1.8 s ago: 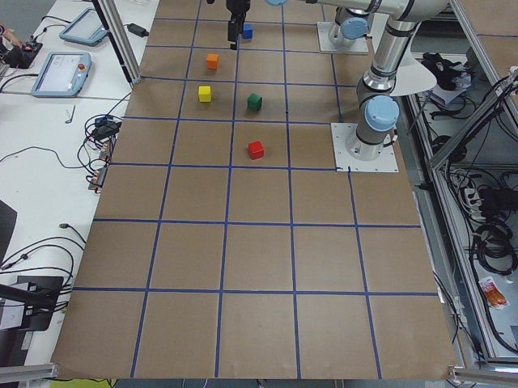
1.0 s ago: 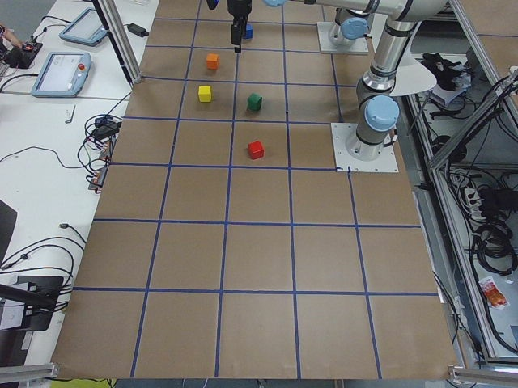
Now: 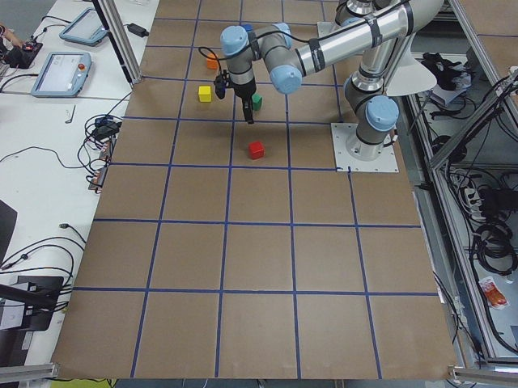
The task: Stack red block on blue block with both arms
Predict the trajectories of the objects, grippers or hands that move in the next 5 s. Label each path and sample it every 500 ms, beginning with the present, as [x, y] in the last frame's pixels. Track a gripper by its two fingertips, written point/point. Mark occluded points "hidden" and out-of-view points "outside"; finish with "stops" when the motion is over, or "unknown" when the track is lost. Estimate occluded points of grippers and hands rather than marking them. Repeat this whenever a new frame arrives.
red block: [256, 150] [256, 150] [255, 149] [250, 146] [234, 108] [226, 77] [228, 73] [232, 76] stops
robot's left gripper: [252, 126]/[251, 108] [259, 151]/[258, 134] [259, 158]/[258, 143] [252, 153]/[253, 144] [234, 115]/[238, 107] [227, 77]/[230, 68] [235, 75]/[237, 66] [236, 81]/[238, 71] [227, 75]/[229, 62] [219, 67]/[225, 51] [232, 51]/[239, 35]
robot's right gripper: outside outside outside outside outside outside outside outside outside [260, 0]/outside [249, 7]/outside

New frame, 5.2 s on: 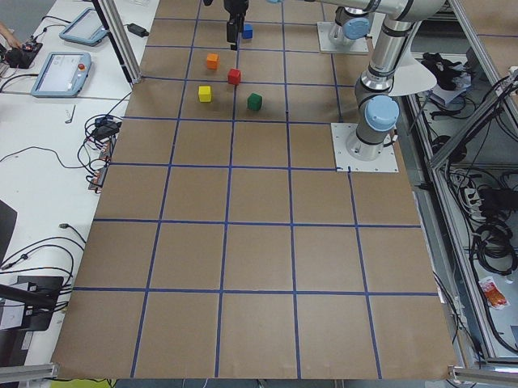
red block: [234, 77] [234, 77] [234, 77] [234, 77] [234, 77] [234, 77] [234, 77] [233, 63] [233, 42] [232, 25] hidden
robot's right gripper: [243, 15]/[247, 5] [239, 29]/[242, 19] [235, 38]/[240, 28] [234, 52]/[240, 42] [234, 67]/[240, 57] [232, 76]/[237, 65] [234, 80]/[238, 72] [234, 79]/[237, 73] [229, 52]/[233, 45] [236, 22]/[239, 15] [240, 16]/[242, 9]

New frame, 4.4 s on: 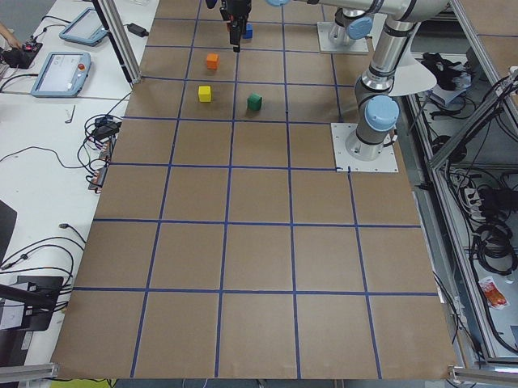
red block: [232, 25] hidden hidden hidden hidden hidden [247, 20] stops
robot's right gripper: [235, 25]/[238, 19] [240, 16]/[241, 10] [243, 14]/[243, 8] [243, 15]/[243, 10] [245, 19]/[244, 13] [248, 22]/[247, 16] [250, 24]/[249, 18] [251, 25]/[250, 19] [249, 23]/[248, 14] [243, 8]/outside outside

